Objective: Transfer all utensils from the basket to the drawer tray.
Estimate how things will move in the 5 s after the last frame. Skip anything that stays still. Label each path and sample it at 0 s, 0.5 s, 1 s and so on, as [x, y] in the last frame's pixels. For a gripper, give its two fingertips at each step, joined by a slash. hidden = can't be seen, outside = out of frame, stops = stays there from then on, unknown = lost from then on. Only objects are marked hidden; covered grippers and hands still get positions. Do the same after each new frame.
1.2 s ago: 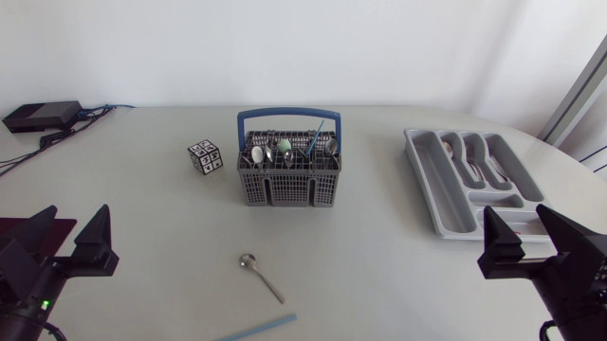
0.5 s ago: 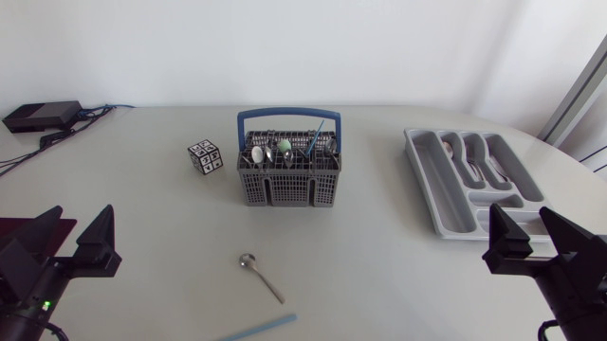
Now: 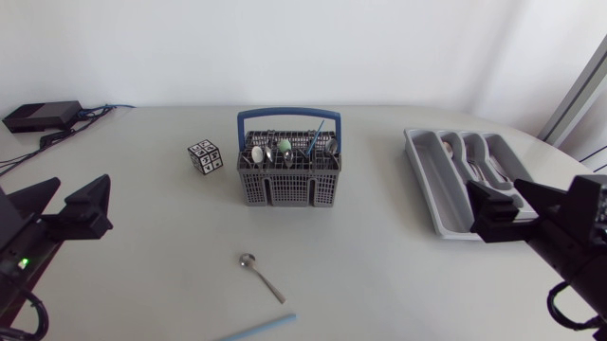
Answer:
robot's left gripper: [59, 178]/[114, 176] [117, 184]/[164, 183] [156, 193]/[193, 217] [175, 214]/[200, 250] [176, 219]/[199, 256] [173, 221]/[196, 259] [214, 225]/[231, 266] [241, 253]/[239, 293] [264, 267]/[254, 288] [261, 277]/[259, 279] [258, 266]/[258, 266]
robot's right gripper: [463, 184]/[514, 184] [373, 203]/[416, 191] [307, 260]/[338, 230] [276, 264]/[303, 235] [275, 271]/[298, 241] [267, 265]/[288, 236] [271, 270]/[292, 240] [296, 268]/[318, 239] [323, 282]/[346, 252] [327, 291]/[349, 259] [324, 284]/[346, 251]

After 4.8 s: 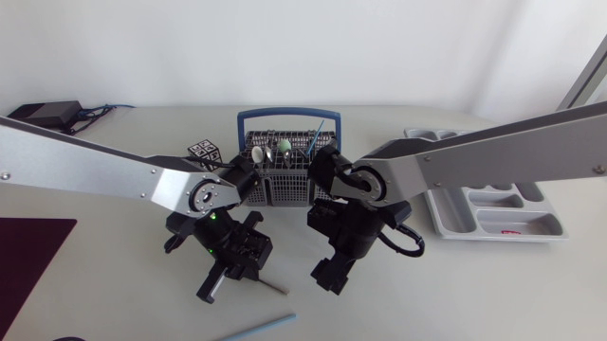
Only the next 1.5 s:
small metal spoon: [259, 279] [268, 253] [285, 258] [296, 263]
robot's left gripper: [257, 278]/[256, 279] [265, 253]/[265, 254] [281, 257]/[281, 257] [296, 263]/[295, 264]
robot's right gripper: [326, 291]/[348, 259] [313, 267]/[337, 232] [302, 289]/[322, 249] [307, 277]/[318, 258]

